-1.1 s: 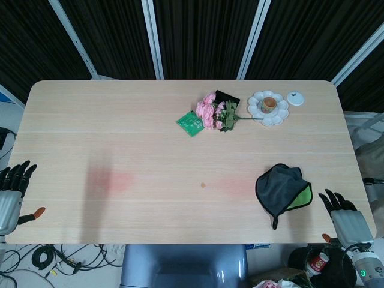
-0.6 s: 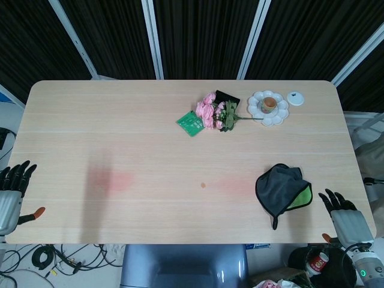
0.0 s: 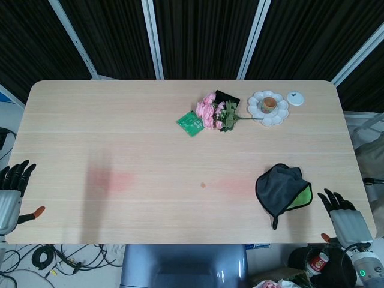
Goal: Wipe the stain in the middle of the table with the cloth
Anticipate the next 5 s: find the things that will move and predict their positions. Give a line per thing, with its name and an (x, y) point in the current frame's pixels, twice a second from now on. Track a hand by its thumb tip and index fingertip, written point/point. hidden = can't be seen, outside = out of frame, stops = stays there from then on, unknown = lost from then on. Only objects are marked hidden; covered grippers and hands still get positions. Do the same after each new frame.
dark grey and green cloth: (283, 190) (283, 190) (283, 190) (283, 190) (284, 189) (282, 191) (257, 192) (215, 190) (203, 192) (218, 188) (221, 186)
right robot hand: (322, 234)/(318, 193) (302, 226)/(299, 186) (275, 217)/(269, 180) (271, 205)/(264, 171) (276, 198)/(273, 168) (274, 191)/(272, 173) (250, 185)/(247, 176) (209, 185)/(205, 175) (196, 187)/(192, 177) (214, 183)/(211, 172) (214, 184)/(211, 172)

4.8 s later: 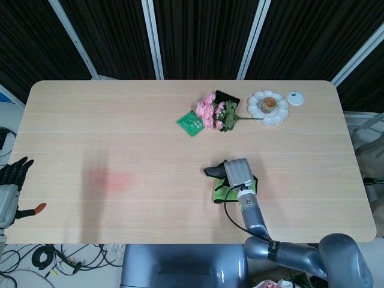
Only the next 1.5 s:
dark grey and green cloth: (233, 182) (204, 191) (204, 192) (235, 179)
right robot hand: (228, 178)/(226, 166) (193, 193)/(190, 182) (197, 192)/(193, 181) (235, 173)/(233, 161)

